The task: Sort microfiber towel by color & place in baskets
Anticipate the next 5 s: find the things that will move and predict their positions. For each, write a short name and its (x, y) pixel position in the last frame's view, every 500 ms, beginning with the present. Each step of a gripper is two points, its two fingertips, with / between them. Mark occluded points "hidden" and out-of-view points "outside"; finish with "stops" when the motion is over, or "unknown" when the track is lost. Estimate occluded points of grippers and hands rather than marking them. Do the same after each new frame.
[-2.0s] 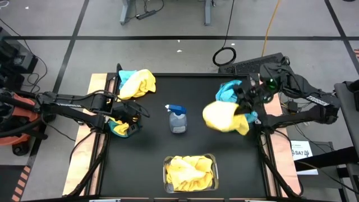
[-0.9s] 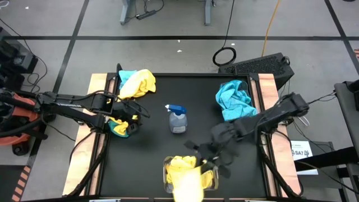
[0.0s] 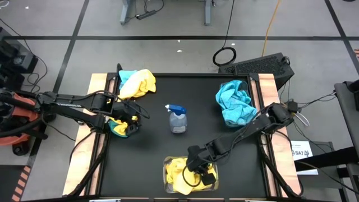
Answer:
yellow microfiber towel: (122, 122) (123, 122) (124, 121) (123, 119) (124, 118) (129, 113) (139, 111) (154, 127) (173, 146) (182, 160) (187, 167)
robot's left gripper: (138, 115)/(141, 125) (131, 115)/(132, 125) (120, 114)/(122, 123) (122, 113)/(126, 121) (127, 119)/(128, 122) (128, 114)/(128, 114) (128, 104)/(128, 104) (144, 122)/(144, 122) (167, 145)/(167, 146) (179, 155)/(179, 156) (183, 155)/(179, 165)
robot's right gripper: (194, 173)/(194, 173) (195, 174)/(195, 173) (195, 177)/(192, 170) (196, 178)/(192, 167) (199, 179)/(195, 167) (202, 180)/(197, 168) (198, 172)/(194, 160) (186, 156)/(183, 143) (182, 149)/(181, 133) (181, 161)/(178, 149) (187, 168)/(187, 167)

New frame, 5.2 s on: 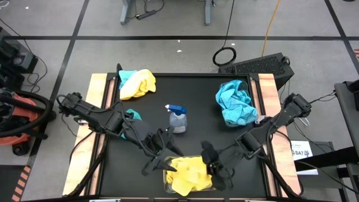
teal microfiber towel: (127, 125) (127, 125) (127, 125) (127, 125) (127, 125) (127, 125) (128, 125) (128, 126) (135, 123) (141, 121) (150, 121)
robot's left gripper: (183, 156)/(176, 170) (173, 154)/(166, 168) (162, 148)/(156, 162) (144, 130)/(142, 143) (138, 126)/(138, 137) (134, 126)/(135, 136) (129, 126)/(132, 135) (132, 133)/(133, 135) (138, 133)/(138, 133) (140, 118)/(140, 118) (146, 116)/(145, 116)
robot's right gripper: (194, 173)/(194, 172) (199, 172)/(199, 172) (197, 173)/(197, 173) (197, 174)/(197, 173) (198, 177)/(197, 169) (201, 173)/(199, 162) (204, 171)/(201, 160) (204, 171)/(201, 160) (203, 170)/(200, 160) (192, 158)/(189, 147) (182, 139)/(180, 120)

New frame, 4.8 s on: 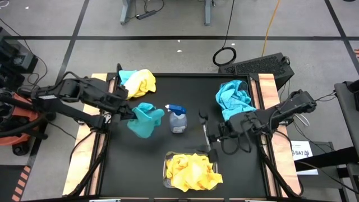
teal microfiber towel: (145, 120) (156, 124) (168, 129) (180, 129) (195, 121) (233, 107) (236, 102) (234, 103) (234, 104) (233, 105) (231, 105)
robot's left gripper: (142, 116)/(142, 116) (155, 122)/(155, 122) (169, 129)/(169, 129) (173, 127)/(172, 129) (172, 114)/(169, 127) (167, 112)/(165, 126) (168, 110)/(167, 123) (167, 110)/(167, 124) (156, 96)/(162, 107) (140, 75)/(148, 84) (135, 74)/(143, 81)
robot's right gripper: (185, 147)/(183, 132) (177, 133)/(176, 114) (173, 135)/(172, 116) (173, 127)/(173, 124) (195, 109)/(195, 109) (236, 89)/(236, 89) (243, 86)/(243, 86) (240, 96)/(240, 96) (236, 105)/(236, 105) (235, 109)/(236, 108) (233, 102)/(240, 99)

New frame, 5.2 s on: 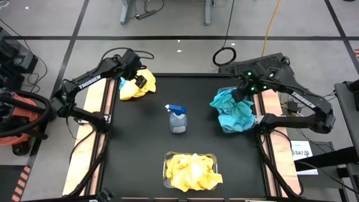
yellow microfiber towel: (138, 84) (138, 85) (139, 86) (141, 87) (145, 86) (148, 104) (155, 136) (172, 169) (180, 172) (187, 175) (187, 174)
robot's left gripper: (134, 74)/(142, 80) (139, 79)/(146, 84) (144, 80)/(146, 82) (144, 85)/(144, 85) (142, 77)/(142, 77) (136, 89)/(136, 89) (148, 128)/(148, 128) (170, 163)/(170, 163) (182, 168)/(182, 168) (183, 175)/(183, 175) (180, 175)/(180, 175)
robot's right gripper: (232, 97)/(240, 94) (234, 89)/(240, 85) (233, 95)/(239, 91) (232, 100)/(237, 95) (233, 108)/(236, 101) (232, 111)/(233, 104) (234, 117)/(234, 109) (236, 121)/(235, 112) (238, 126)/(236, 116) (239, 129)/(237, 119) (239, 129)/(237, 119)

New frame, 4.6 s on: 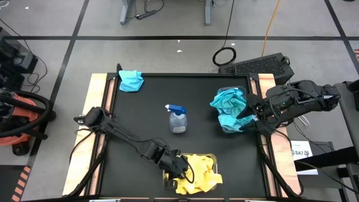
robot's left gripper: (183, 176)/(183, 176) (179, 175)/(179, 175) (178, 170)/(178, 178) (170, 160)/(171, 169) (169, 152)/(170, 161) (155, 127)/(157, 136) (138, 91)/(142, 98) (131, 72)/(137, 76) (127, 73)/(137, 78) (131, 84)/(141, 87) (137, 87)/(137, 87)
robot's right gripper: (239, 129)/(237, 119) (239, 129)/(237, 119) (239, 129)/(237, 119) (239, 129)/(236, 119) (239, 129)/(236, 119) (239, 129)/(236, 119) (235, 126)/(233, 115) (226, 124)/(225, 113) stops

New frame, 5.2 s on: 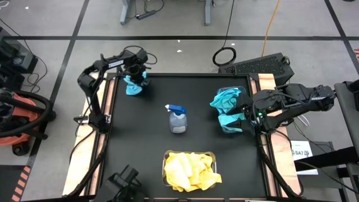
light blue microfiber towel: (135, 82) (151, 68) (171, 64) (184, 84) (194, 94) (202, 95) (207, 97) (211, 96) (217, 94) (230, 102) (231, 107)
robot's left gripper: (139, 86)/(139, 86) (149, 68)/(150, 68) (165, 64)/(166, 65) (176, 85)/(176, 86) (186, 93)/(186, 94) (197, 91)/(197, 91) (204, 97)/(204, 97) (209, 96)/(210, 99) (205, 94)/(205, 100) (187, 86)/(190, 93) (175, 91)/(179, 100)
robot's right gripper: (227, 126)/(226, 115) (227, 126)/(226, 115) (227, 126)/(226, 115) (219, 124)/(218, 113) (213, 110)/(212, 97) (210, 110)/(210, 93) (201, 106)/(204, 85) (199, 98)/(202, 86) (211, 91)/(212, 88) (234, 99)/(234, 98) (233, 113)/(233, 113)

